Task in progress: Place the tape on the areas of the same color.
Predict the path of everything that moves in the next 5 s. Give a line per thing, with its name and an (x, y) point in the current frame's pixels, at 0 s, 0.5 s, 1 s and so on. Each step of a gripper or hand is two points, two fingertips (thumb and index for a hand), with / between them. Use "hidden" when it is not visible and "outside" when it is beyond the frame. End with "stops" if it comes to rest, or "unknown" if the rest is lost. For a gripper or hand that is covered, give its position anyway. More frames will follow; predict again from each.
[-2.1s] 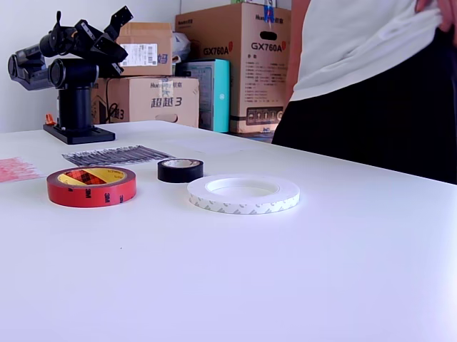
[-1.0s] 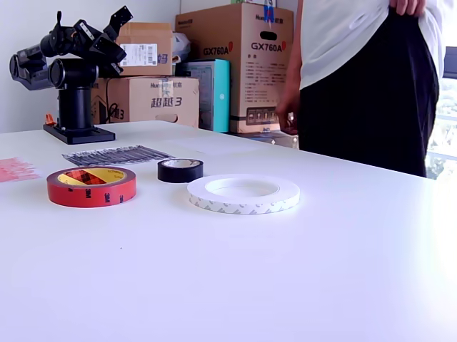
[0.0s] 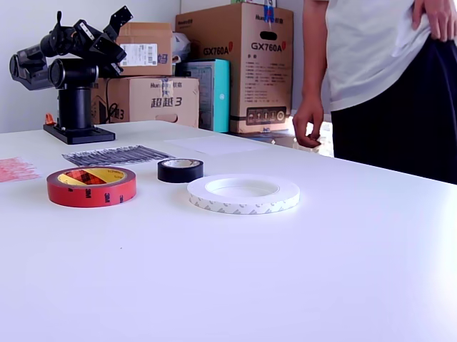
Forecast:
black robot gripper: (116, 76)/(119, 74) (118, 62)/(121, 61) (121, 49)/(123, 48) (135, 16)/(138, 14) outside outside (144, 72)/(149, 71) (176, 78)/(182, 76) (193, 103)/(200, 101) (188, 120)/(198, 119) (179, 131)/(200, 129)
hand on the left: (314, 139)/(315, 147) (318, 126)/(317, 133) (321, 114)/(318, 120) (313, 112)/(311, 117) (277, 110)/(274, 119) (288, 118)/(286, 128) (313, 138)/(313, 147) (367, 133)/(367, 142) (412, 160)/(411, 168) (456, 148)/(456, 157) outside
hand on the right: (415, 28)/(436, 38) outside outside outside (341, 48)/(353, 53) (366, 36)/(373, 45) (408, 15)/(407, 31) outside outside outside outside

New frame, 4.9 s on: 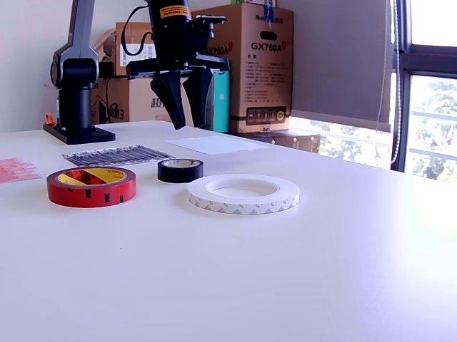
black tape roll: (180, 171) (180, 171) (181, 169) (185, 162) (185, 163) (195, 172) (196, 172) (195, 172) (190, 172) (186, 169) (164, 148)
black robot gripper: (179, 128)/(200, 126) (180, 144)/(203, 142) (181, 158)/(206, 155) (185, 162)/(210, 160) (185, 163)/(210, 160) (191, 147)/(216, 143) (198, 158)/(223, 154) (198, 168)/(220, 164) (200, 173)/(213, 171) (199, 170)/(210, 170) (175, 150)/(187, 149)
hand on the left: outside outside (414, 142)/(416, 151) (342, 121)/(339, 127) (311, 120)/(309, 129) (313, 125)/(311, 133) (320, 128)/(318, 135) stops

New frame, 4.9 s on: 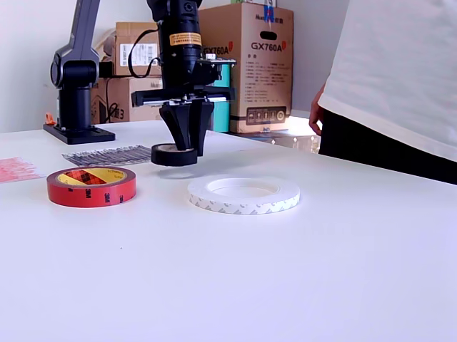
black tape roll: (174, 155) (121, 120) (115, 139) (113, 150) (117, 151) stops
black robot gripper: (186, 157)/(198, 155) (131, 125)/(141, 123) (124, 142)/(134, 140) (121, 152)/(131, 150) (124, 152)/(135, 150) (129, 140)/(141, 139) (135, 120)/(150, 121) (147, 111)/(168, 110) (150, 112)/(178, 110) (127, 108)/(160, 105) (110, 124)/(143, 122)

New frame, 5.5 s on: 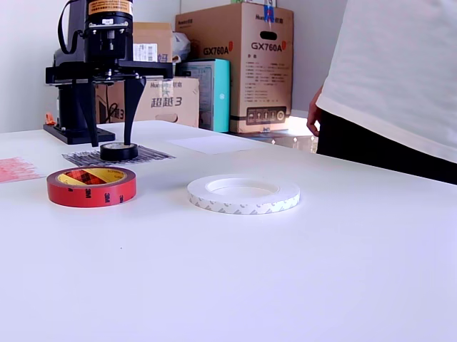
red tape roll: (91, 187) (91, 187) (91, 187) (91, 187) (81, 180) (38, 151) (10, 142) (3, 155) (0, 156) stops
black robot gripper: (95, 146)/(127, 145) (106, 167)/(138, 166) (115, 172)/(147, 170) (113, 187)/(144, 186) (111, 181)/(128, 180) (65, 154)/(81, 152) (35, 145)/(49, 144) (23, 157)/(34, 156) (10, 158)/(21, 157) (12, 159)/(23, 159) (14, 161)/(25, 160)

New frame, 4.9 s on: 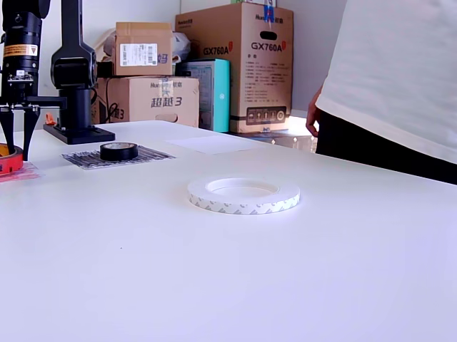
white tape roll: (243, 194) (243, 194) (243, 194) (255, 184) (269, 172) (259, 161) (232, 151) (216, 145) stops
black robot gripper: (14, 161)/(25, 160) (3, 160)/(30, 157) (12, 124)/(48, 125) (85, 106)/(123, 106) (172, 95)/(212, 93) (208, 95)/(248, 91) (209, 101)/(249, 98) (224, 105)/(262, 102) (238, 91)/(268, 88) (209, 61)/(233, 61) (172, 40)/(190, 42)
hand on the right: outside outside outside outside (294, 151)/(275, 148) (330, 159)/(316, 159) (389, 171)/(384, 177) (422, 183)/(426, 190) (418, 191)/(428, 191) stops

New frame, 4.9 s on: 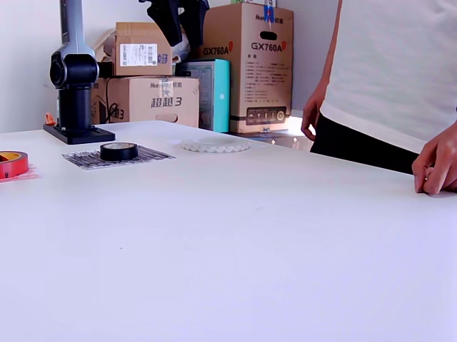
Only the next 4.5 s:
black robot gripper: (176, 44)/(197, 45) (156, 25)/(162, 29) (123, 35)/(129, 33) (105, 38)/(113, 34) (97, 36)/(108, 33) (96, 36)/(108, 34) (105, 25)/(117, 25) (109, 23)/(122, 28) (104, 38)/(118, 46) (103, 46)/(118, 55)
hand on the left: (316, 132)/(314, 140) (316, 132)/(315, 140) (317, 132)/(315, 140) (317, 132)/(316, 140) (317, 132)/(316, 140) (317, 132)/(316, 140) (318, 126)/(316, 135) (326, 117)/(325, 126) (352, 120)/(354, 128) (378, 128)/(378, 135)
hand on the right: (418, 191)/(428, 191) (418, 191)/(428, 191) (418, 191)/(428, 191) (418, 191)/(428, 191) (418, 191)/(428, 191) (418, 191)/(428, 191) (420, 190)/(429, 190) (420, 181)/(428, 182) (419, 167)/(425, 172) outside

